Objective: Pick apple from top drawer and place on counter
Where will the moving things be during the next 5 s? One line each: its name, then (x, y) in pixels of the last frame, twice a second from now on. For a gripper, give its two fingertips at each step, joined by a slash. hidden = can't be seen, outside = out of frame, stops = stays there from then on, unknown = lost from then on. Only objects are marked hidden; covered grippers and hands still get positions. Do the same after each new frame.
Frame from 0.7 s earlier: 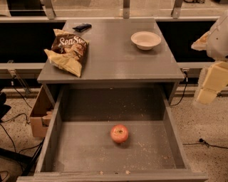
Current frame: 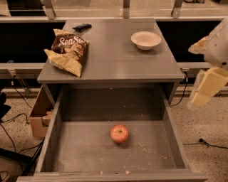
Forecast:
red apple: (119, 134) (119, 134) (119, 134) (119, 134) (119, 134) (119, 134) (119, 134) (119, 133) (131, 122) (154, 101) (172, 76)
robot gripper: (191, 108)/(189, 50) (165, 123)/(168, 72) (139, 138)/(147, 93) (123, 134)/(137, 94) (115, 139)/(128, 100) (112, 149)/(122, 108) (111, 149)/(118, 116) (110, 145)/(116, 122) (122, 134)/(128, 112) (144, 112)/(149, 91) (161, 87)/(165, 68)

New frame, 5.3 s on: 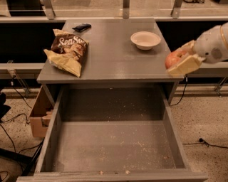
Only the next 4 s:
red apple: (178, 63) (169, 50) (156, 49) (143, 54) (132, 61) (131, 61) (130, 62) (129, 62) (128, 62)
robot gripper: (168, 73)/(171, 55) (159, 59)/(163, 42) (146, 58)/(150, 43) (133, 62)/(137, 49) (123, 68)/(128, 57) (122, 68)/(127, 57) (123, 69)/(129, 54) (126, 70)/(133, 49) (128, 71)/(137, 44)

